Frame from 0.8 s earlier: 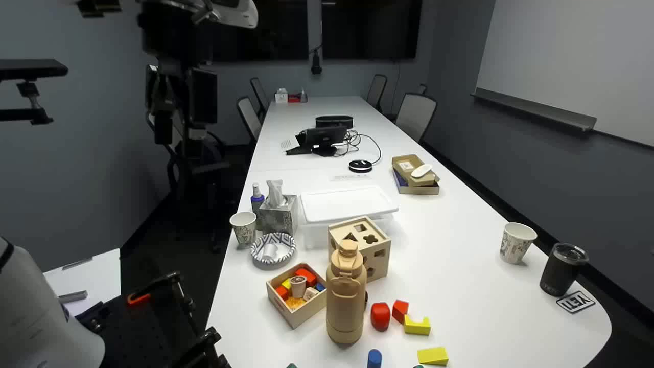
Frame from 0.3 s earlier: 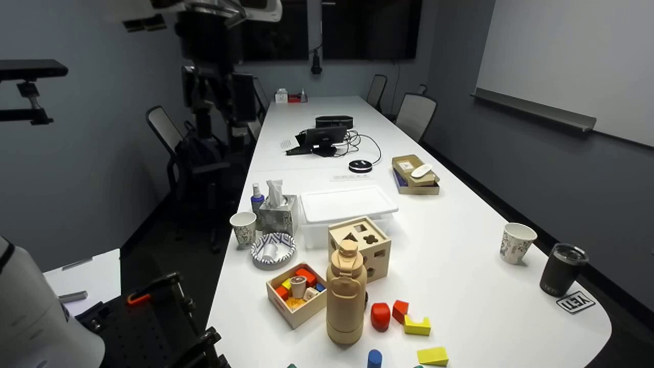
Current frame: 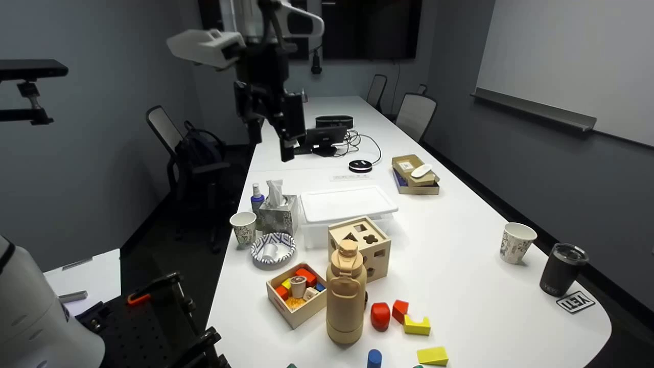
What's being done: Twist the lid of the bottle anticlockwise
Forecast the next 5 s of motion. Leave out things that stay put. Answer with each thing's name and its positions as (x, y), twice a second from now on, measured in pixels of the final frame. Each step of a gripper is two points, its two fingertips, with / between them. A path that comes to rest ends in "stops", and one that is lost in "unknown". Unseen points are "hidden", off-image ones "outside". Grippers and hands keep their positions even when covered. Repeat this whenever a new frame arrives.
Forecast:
gripper: (291, 159)/(260, 144) (338, 202)/(310, 183) (365, 237)/(337, 216) (367, 252)/(339, 232) (359, 258)/(343, 245) (358, 256)/(344, 246) (356, 257)/(341, 249) (350, 255)/(333, 249) (355, 253)/(336, 248) stops

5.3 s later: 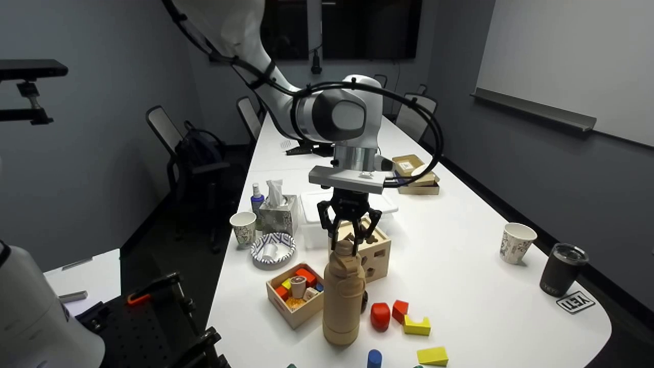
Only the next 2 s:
gripper: (355, 253)/(336, 249) (366, 250)/(331, 243) (372, 242)/(334, 236) (371, 221)/(332, 216) (367, 212)/(327, 209)

